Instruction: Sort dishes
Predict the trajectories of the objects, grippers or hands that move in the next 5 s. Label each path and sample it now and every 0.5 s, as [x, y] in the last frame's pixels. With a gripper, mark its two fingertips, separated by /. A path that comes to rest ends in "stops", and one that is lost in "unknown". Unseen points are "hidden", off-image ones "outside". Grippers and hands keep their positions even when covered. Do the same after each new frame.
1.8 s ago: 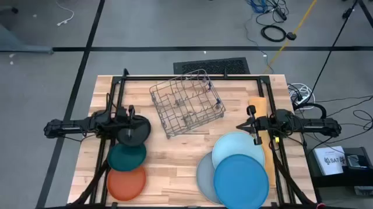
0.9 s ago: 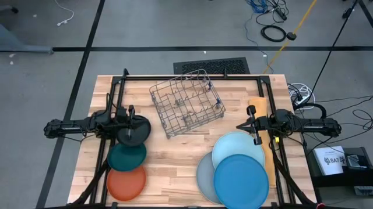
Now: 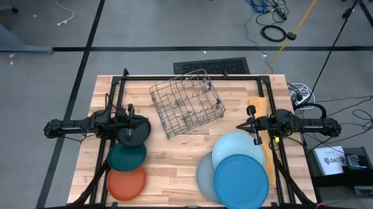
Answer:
dark blue plate: [241, 182] [241, 182] [241, 182] [241, 182] [241, 182] [241, 182] [241, 182] [242, 183] [245, 177] [246, 166] [237, 135]
robot's left gripper: [148, 119]/[148, 119] [134, 102]/[134, 102] [143, 118]/[141, 122] [194, 148]/[190, 159] [218, 172]/[212, 177] [218, 179]/[212, 181] [219, 179]/[212, 181] [220, 180]/[216, 181] [220, 179]/[220, 179] [223, 181]/[223, 181] [215, 159]/[215, 159]
robot's right gripper: [236, 127]/[236, 127] [236, 127]/[236, 127] [236, 119]/[236, 119] [242, 103]/[242, 103] [243, 102]/[243, 102] [243, 102]/[243, 102] [242, 102]/[242, 102] [242, 103]/[242, 103] [241, 103]/[241, 103] [242, 106]/[242, 105] [289, 110]/[289, 110]

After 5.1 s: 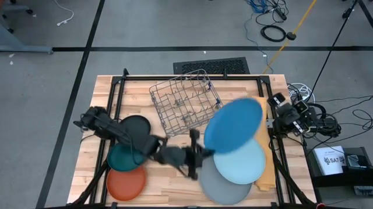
dark blue plate: [233, 125] [219, 88] [207, 85] [205, 87] [205, 89] [206, 89] [208, 89] stops
robot's left gripper: [216, 150]/[216, 150] [220, 104]/[220, 104] [213, 96]/[213, 96] [209, 93]/[209, 93] [209, 95]/[209, 95] [211, 94]/[212, 94] [215, 94]/[218, 94] [218, 92]/[222, 95] [215, 94]/[222, 97] [215, 97]/[223, 101] [212, 93]/[221, 98]
robot's right gripper: [286, 111]/[285, 110] [279, 112]/[278, 112] stops

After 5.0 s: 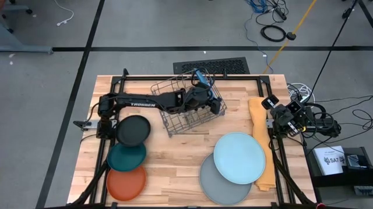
robot's left gripper: [212, 93]/[221, 98] [210, 86]/[219, 91] [216, 84]/[225, 89] [219, 85]/[227, 91] [216, 90]/[223, 98] [209, 94]/[216, 102] [204, 102]/[211, 113] [212, 137]/[212, 151] [221, 166]/[216, 177] [221, 159]/[216, 167] [223, 158]/[220, 163]
robot's right gripper: [277, 112]/[277, 112] [277, 112]/[277, 112] [277, 112]/[277, 112] [277, 112]/[277, 112] [277, 112]/[276, 112] [276, 113]/[276, 112] [274, 113]/[274, 113] [274, 113]/[274, 113] [273, 112]/[273, 112] [269, 111]/[269, 111] [268, 111]/[268, 111]

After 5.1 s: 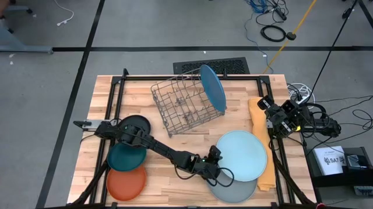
light blue plate: [241, 156] [242, 149] [240, 152] [226, 139] [201, 107] [205, 97] [213, 98] [202, 90] [197, 89] [199, 91] [201, 92]
robot's left gripper: [223, 158]/[220, 162] [224, 160]/[224, 161] [222, 166]/[222, 166] [209, 160]/[209, 160] [200, 129]/[200, 129] [207, 120]/[207, 120] [207, 112]/[207, 112] [201, 100]/[201, 100] [201, 98]/[201, 98] [201, 97]/[201, 97] [204, 95]/[204, 95]
robot's right gripper: [268, 111]/[268, 111] [268, 111]/[268, 111] [271, 114]/[271, 114] [284, 120]/[284, 120] [283, 121]/[282, 121] [283, 121]/[283, 120] stops

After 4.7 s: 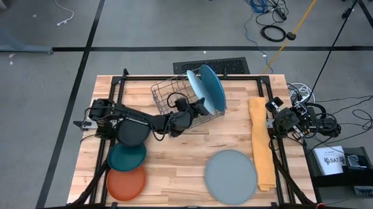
light blue plate: [200, 92] [202, 92] [203, 92] [206, 90] [209, 90] [211, 89] stops
robot's left gripper: [204, 97]/[204, 97] [205, 94]/[205, 94] [207, 93]/[211, 93] [209, 86]/[214, 86] [212, 79]/[217, 79] [212, 81]/[218, 83] [217, 104]/[221, 111] [218, 150]/[217, 162] [212, 167]/[209, 178] [208, 170]/[201, 176] [213, 172]/[206, 175]
robot's right gripper: [285, 119]/[285, 119] [285, 119]/[285, 119] [285, 119]/[285, 119] [285, 119]/[285, 119] [285, 118]/[284, 118] [285, 118]/[284, 118] [284, 118]/[284, 118] [275, 120]/[274, 119] [252, 125]/[252, 125] [233, 143]/[231, 140] [228, 159]/[222, 149]

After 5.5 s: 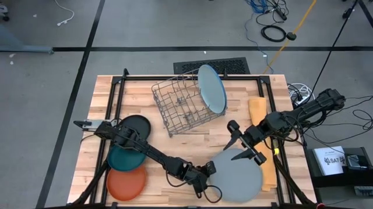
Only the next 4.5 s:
dark blue plate: [213, 88] [213, 88] [213, 88] [213, 88] [213, 88] [213, 88] [213, 88] [213, 88] [219, 88] [222, 88]
light blue plate: [212, 89] [212, 89] [212, 89] [212, 89] [212, 89] [212, 89] [212, 89] [212, 89] [216, 89] [219, 89]
gray plate: [236, 175] [232, 172] [227, 146] [211, 103] [206, 95] [201, 89] [199, 91] [196, 89] [202, 91] [205, 93]
wire dish rack: [189, 102] [189, 102] [189, 102] [189, 102] [189, 102] [189, 102] [189, 102] [189, 102] [194, 102] [197, 103]
robot's left gripper: [212, 173]/[211, 174] [209, 179]/[209, 179] [208, 164]/[208, 164] [206, 129]/[206, 129] [215, 118]/[215, 118] [208, 103]/[208, 103] [204, 103]/[204, 103] [203, 99]/[203, 99] [208, 99]/[208, 99] [210, 101]/[210, 101]
robot's right gripper: [231, 159]/[224, 150] [251, 163]/[242, 154] [287, 172]/[278, 163] [291, 176]/[282, 167] [291, 179]/[283, 171] [297, 183]/[288, 175] [291, 180]/[282, 172] [290, 180]/[281, 172] stops

